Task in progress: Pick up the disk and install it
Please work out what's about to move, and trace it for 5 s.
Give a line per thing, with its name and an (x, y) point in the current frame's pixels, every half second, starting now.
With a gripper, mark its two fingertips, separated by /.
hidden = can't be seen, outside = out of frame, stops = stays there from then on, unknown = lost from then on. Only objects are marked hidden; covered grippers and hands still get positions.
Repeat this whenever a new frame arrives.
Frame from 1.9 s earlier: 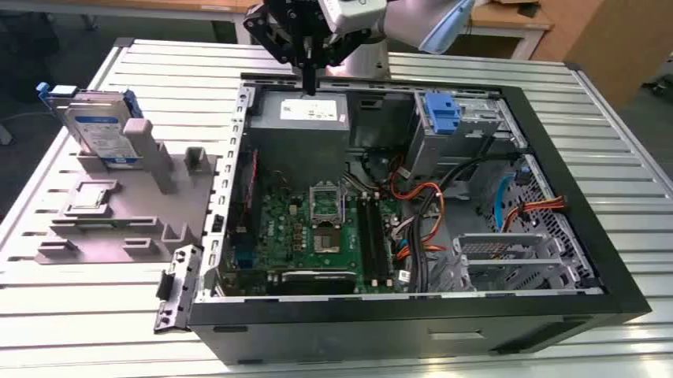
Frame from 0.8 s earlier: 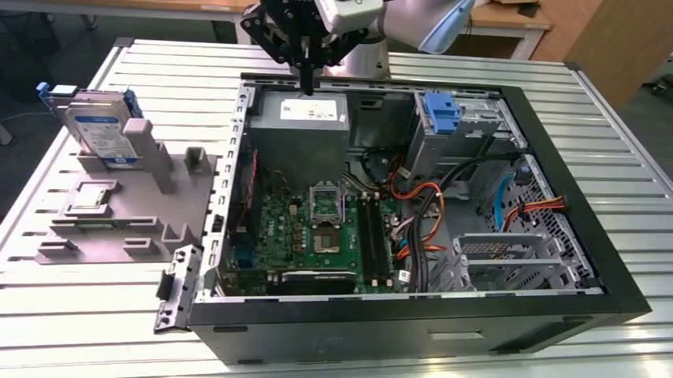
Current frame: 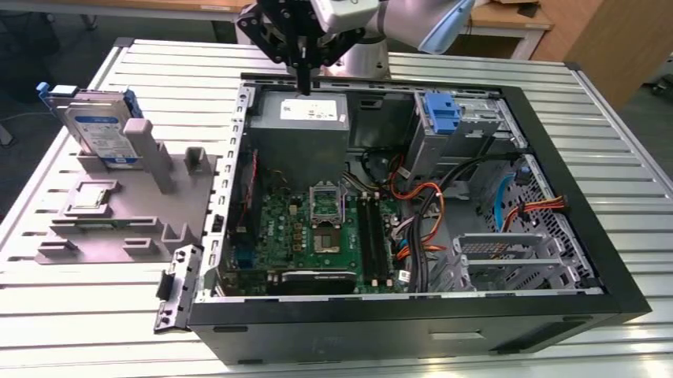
gripper: (308, 93)/(308, 93) (307, 93)/(307, 93) (305, 93)/(305, 93) (301, 93)/(301, 93) (296, 93)/(296, 93) (292, 93)/(292, 93) (285, 93)/(285, 93) (281, 93)/(280, 93) (278, 93)/(278, 93) stops

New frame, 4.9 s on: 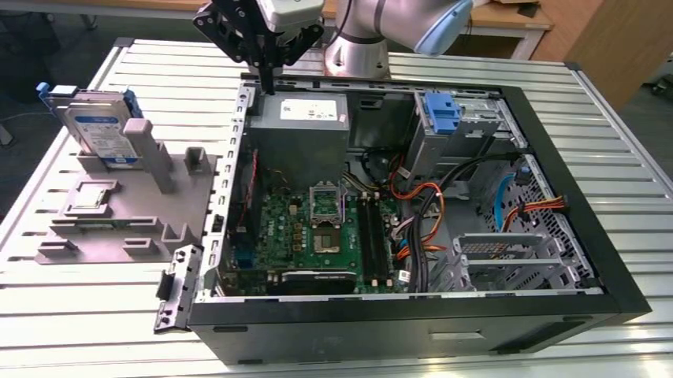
gripper: (273, 92)/(273, 92) (273, 92)/(273, 92) (271, 92)/(271, 92) (266, 92)/(266, 92) (262, 91)/(261, 91) (261, 87)/(261, 87) (261, 84)/(261, 84) (255, 84)/(255, 84) (247, 84)/(247, 84) stops

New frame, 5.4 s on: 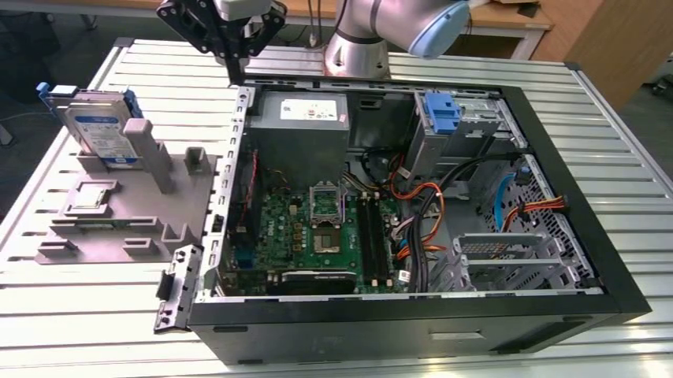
gripper: (242, 84)/(242, 84) (240, 84)/(240, 84) (239, 84)/(239, 84) (237, 84)/(237, 84) (235, 84)/(235, 84) (234, 84)/(233, 84) (232, 83)/(232, 83) (230, 83)/(230, 83) (229, 83)/(229, 83) stops

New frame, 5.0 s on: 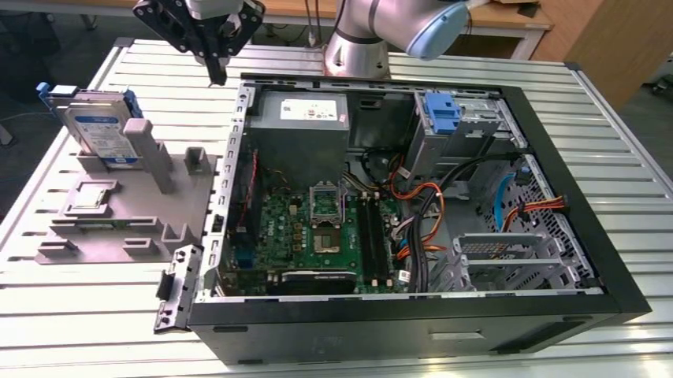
gripper: (224, 83)/(224, 83) (221, 83)/(220, 83) (219, 83)/(219, 83) (219, 81)/(218, 81) (215, 81)/(214, 81) (210, 81)/(210, 81) (209, 78)/(209, 78) (203, 78)/(203, 78) (195, 77)/(195, 77) (191, 74)/(191, 74) (188, 71)/(187, 71)

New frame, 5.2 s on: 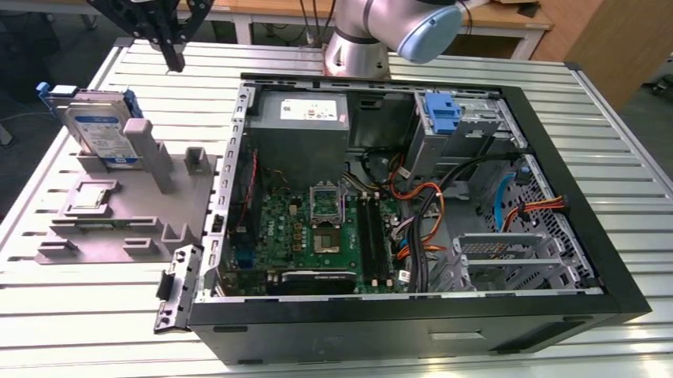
gripper: (184, 71)/(184, 71) (172, 70)/(172, 70) (171, 67)/(171, 67) (162, 66)/(161, 66) (148, 66)/(148, 66) (137, 66)/(137, 66) (135, 66)/(135, 66) stops

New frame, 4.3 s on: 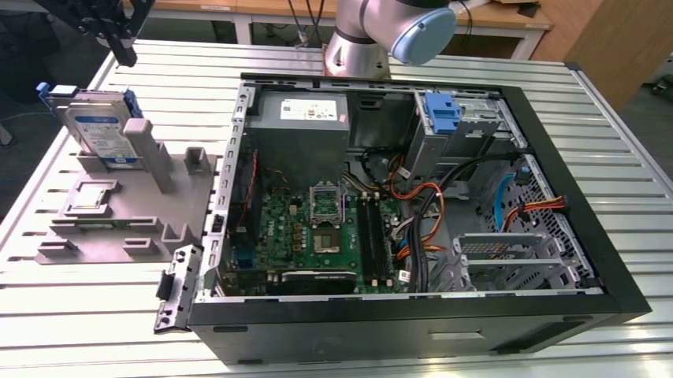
gripper: (133, 66)/(133, 66) (132, 66)/(132, 66) (129, 66)/(129, 66) (116, 66)/(116, 66) (109, 66)/(109, 66) (93, 66)/(93, 66) (78, 66)/(78, 66) (61, 67)/(60, 67) (55, 68)/(55, 68) stops

